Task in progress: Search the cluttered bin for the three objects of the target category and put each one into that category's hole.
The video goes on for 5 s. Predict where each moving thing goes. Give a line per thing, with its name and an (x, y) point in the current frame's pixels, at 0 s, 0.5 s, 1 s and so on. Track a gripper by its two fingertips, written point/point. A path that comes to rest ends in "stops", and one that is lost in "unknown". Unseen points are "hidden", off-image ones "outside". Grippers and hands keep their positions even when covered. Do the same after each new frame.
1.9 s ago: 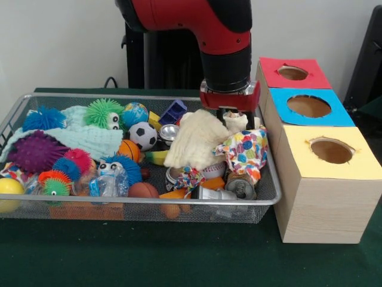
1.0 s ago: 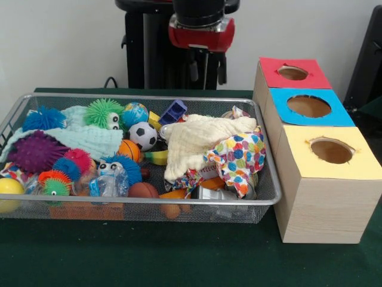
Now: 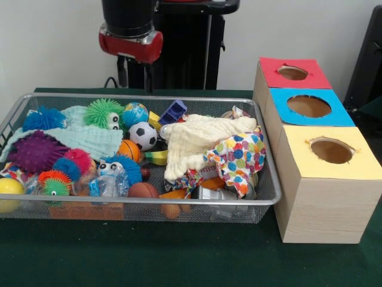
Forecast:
mint green cloth: (70, 135) (70, 135) (70, 135) (70, 135) (70, 136) (68, 137) (68, 137) (73, 127) (112, 128) (139, 134) (156, 127)
crushed red and black can: hidden hidden hidden hidden hidden hidden hidden (70, 145) hidden (81, 145) (81, 145)
green spiky ball with eyes: (104, 117) (104, 117) (104, 117) (104, 117) (105, 117) (107, 117) (107, 117) (107, 118) (114, 117) (112, 127) (112, 127)
wooden block: hidden hidden hidden hidden hidden hidden hidden (90, 146) (104, 151) hidden hidden
gripper: (142, 92)/(123, 87) (119, 112)/(100, 107) (99, 121)/(79, 114) (91, 123)/(71, 116) (93, 145)/(75, 139) (77, 149)/(75, 148) (76, 148)/(76, 148) (101, 123)/(101, 123) (148, 110)/(148, 110) (191, 107)/(191, 107) (215, 98)/(215, 98)

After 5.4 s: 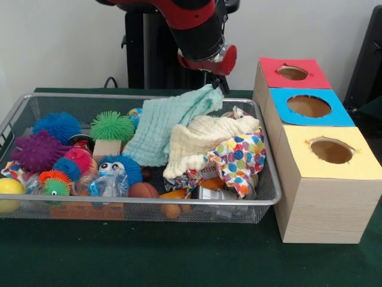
gripper: (219, 92)/(219, 92) (223, 96)/(223, 96) (227, 107)/(227, 107) (232, 121)/(217, 117) (235, 119)/(219, 114) (232, 99)/(214, 96) (226, 91)/(207, 88) (191, 90)/(173, 85) (153, 100)/(135, 94) (127, 119)/(110, 111) (102, 132)/(84, 124)

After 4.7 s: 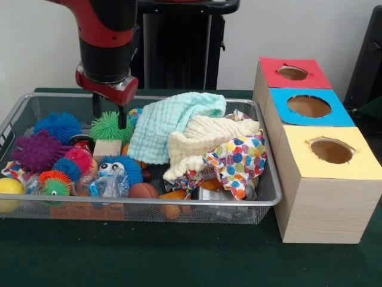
crushed red and black can: (81, 145) (81, 145) (81, 145) (81, 146) hidden hidden (82, 126) (85, 123) (85, 121) (83, 116) (82, 116)
toy hamburger: (82, 176) (82, 176) (82, 176) (82, 176) (72, 179) (57, 176) (58, 172) stops
multicolored spiky caterpillar toy: (64, 173) (64, 173) (64, 173) (64, 173) (64, 169) (72, 161) (84, 165) stops
purple spiky toy: (39, 152) (39, 152) (39, 152) (39, 152) (32, 149) (37, 146) (57, 138) stops
green spiky ball with eyes: (112, 128) (112, 128) (112, 128) (112, 128) (112, 128) (113, 127) (114, 120) (117, 117) (117, 117) (114, 124) (113, 126)
gripper: (116, 125)/(98, 117) (96, 136)/(78, 127) (84, 147)/(67, 138) (81, 158)/(63, 149) (72, 169)/(54, 160) (71, 159)/(55, 150) (85, 133)/(71, 125) (88, 127)/(75, 118) (88, 126)/(75, 117) (86, 119)/(71, 110) (85, 114)/(70, 105)

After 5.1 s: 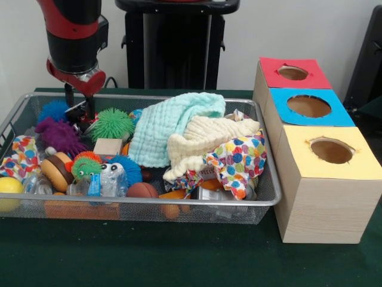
toy hamburger: (58, 172) (58, 172) (58, 172) (58, 172) (54, 169) (55, 167) (64, 155) (57, 162) (54, 165) stops
gripper: (84, 117)/(69, 108) (73, 135)/(57, 125) (53, 144)/(36, 133) (42, 156)/(24, 145) (44, 173)/(26, 162) (53, 182)/(35, 172) (63, 165)/(46, 156) (71, 144)/(54, 134) (79, 138)/(61, 128) (114, 147)/(95, 139) (145, 166)/(126, 159)

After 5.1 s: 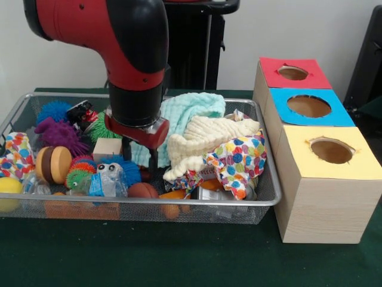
toy hamburger: (54, 165) (53, 165) (48, 166) (45, 165) stops
multicolored spiky caterpillar toy: (82, 171) (80, 172) (71, 174) (68, 175) (68, 174) stops
blue spiky ball with eyes: (119, 173) (116, 176) (102, 179) (96, 179) (98, 177) (103, 173) (105, 173) stops
wooden block: (107, 151) (106, 149) hidden hidden hidden (101, 148) (102, 147) (103, 146) (104, 146) (104, 146) (98, 144)
gripper: (145, 167)/(126, 160) (142, 185)/(124, 177) (114, 190)/(97, 182) (111, 190)/(94, 182) (112, 188)/(95, 180) (116, 179)/(99, 171) (118, 179)/(101, 171) (129, 172)/(113, 164) (140, 161)/(125, 152) (146, 159)/(131, 150) (123, 150)/(108, 141)

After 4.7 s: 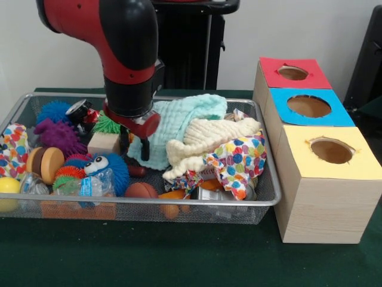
mint green cloth: (173, 127) (167, 129) (162, 131) stops
wooden block: (104, 146) (94, 142) (88, 140) stops
gripper: (135, 155)/(120, 146) (99, 137)/(84, 127) (68, 123)/(53, 112) (23, 132)/(6, 119) outside outside outside outside (0, 192)/outside (9, 182)/outside (14, 184)/outside

